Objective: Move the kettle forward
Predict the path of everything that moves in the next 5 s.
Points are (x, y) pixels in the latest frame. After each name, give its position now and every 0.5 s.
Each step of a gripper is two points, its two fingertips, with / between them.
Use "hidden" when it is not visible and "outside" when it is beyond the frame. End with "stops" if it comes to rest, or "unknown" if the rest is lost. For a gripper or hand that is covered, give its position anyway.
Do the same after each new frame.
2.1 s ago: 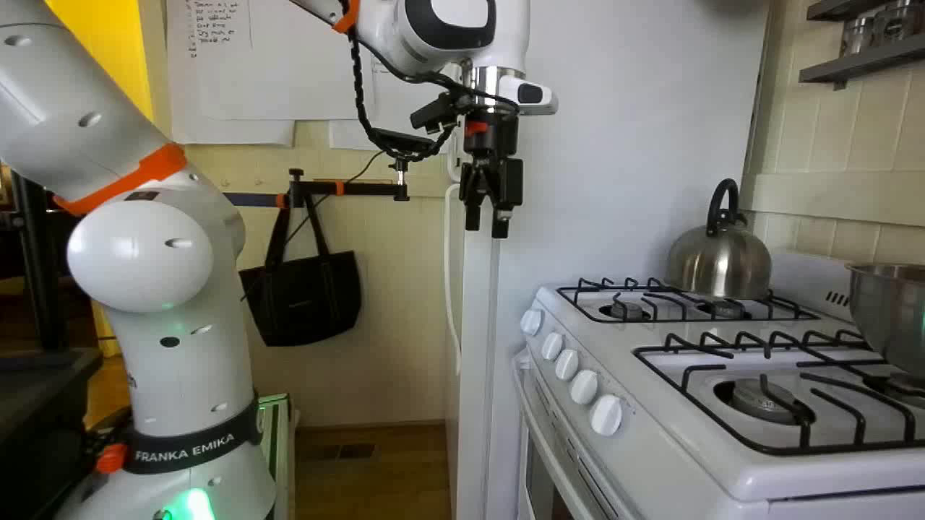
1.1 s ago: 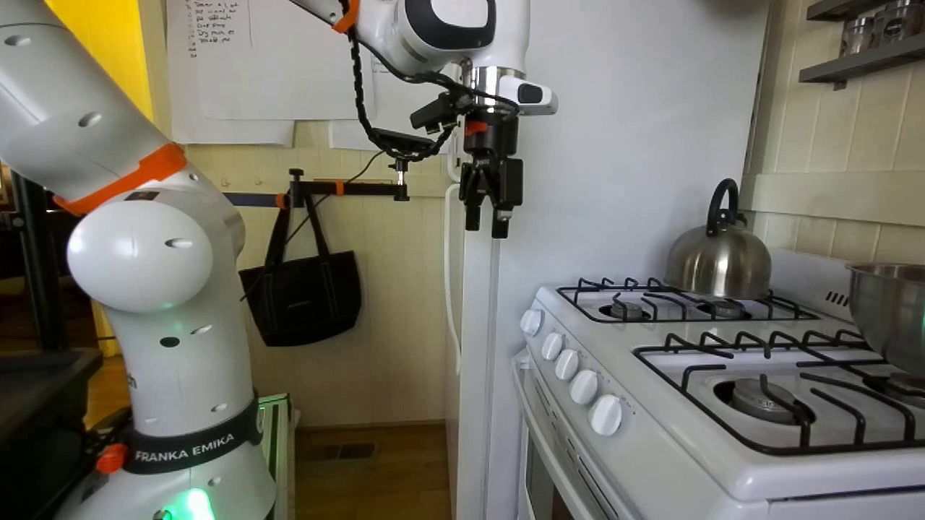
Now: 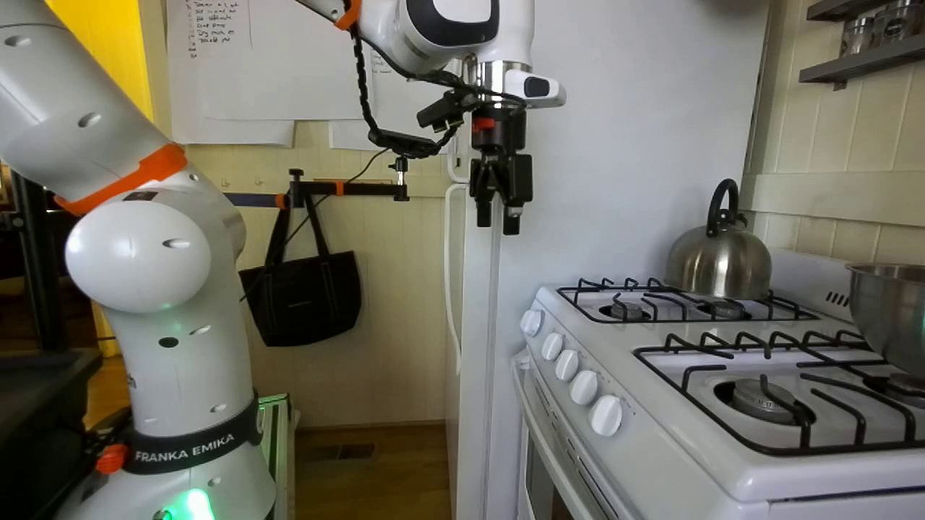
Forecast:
gripper: (511, 235)/(485, 228) (612, 195)/(573, 185) (682, 147)/(635, 140) (708, 131)/(657, 128) (725, 124)/(669, 125) (768, 127)/(706, 135) (776, 144)/(722, 152) (761, 150)/(709, 155) (737, 183)/(690, 181) (732, 195)/(697, 192) (725, 199)/(716, 199)

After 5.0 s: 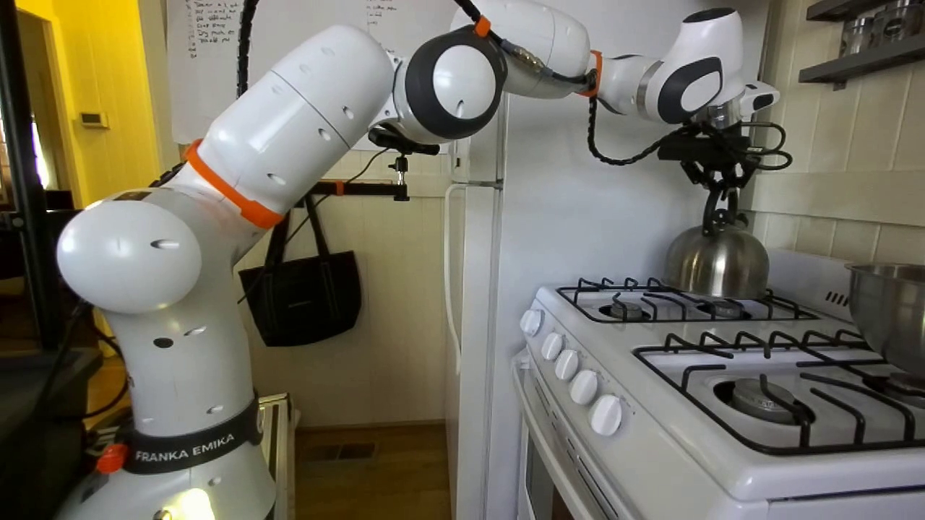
stainless steel kettle with black handle: (717, 250) (720, 244) (718, 225) (716, 208) (707, 175) (696, 173) (684, 178) (670, 189) (657, 199) (655, 199) (640, 208)
gripper: (725, 199)/(716, 199) (724, 196)/(719, 196) (729, 176)/(724, 177) (726, 161)/(721, 162) (723, 121)/(718, 122) (710, 118)/(706, 120) (697, 122)/(694, 124) (688, 141)/(685, 143) (677, 144)/(675, 146) (662, 144)/(660, 146) (658, 150)/(656, 151)

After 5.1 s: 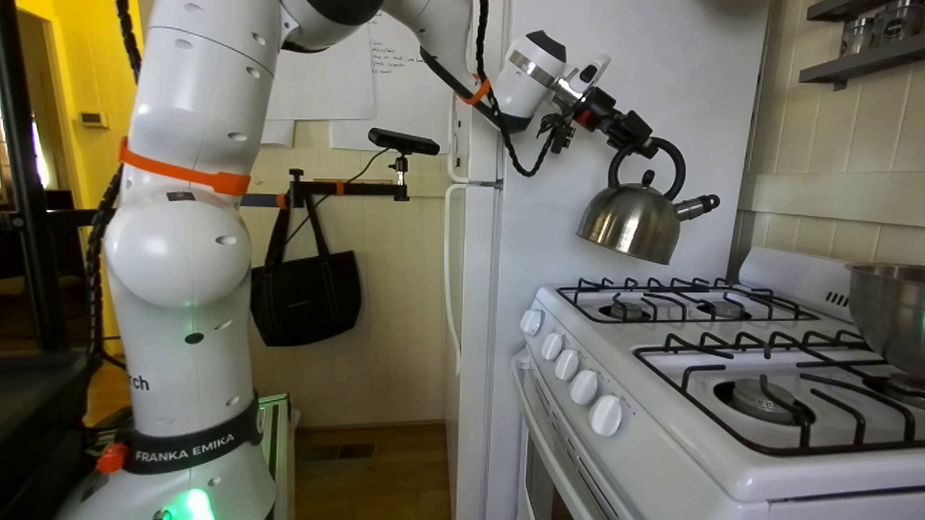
stainless steel kettle with black handle: (637, 209) (635, 223) (651, 224) (645, 233) (640, 238) (642, 243) stops
gripper: (657, 153)/(656, 154) (650, 167)/(649, 169) (655, 165)/(654, 166) (657, 176)/(656, 178) (655, 179)/(654, 180) (657, 185)/(656, 187) (650, 188)/(649, 190) (643, 188)/(641, 191) (642, 176)/(634, 189) (642, 134)/(635, 152) (637, 97)/(643, 106)

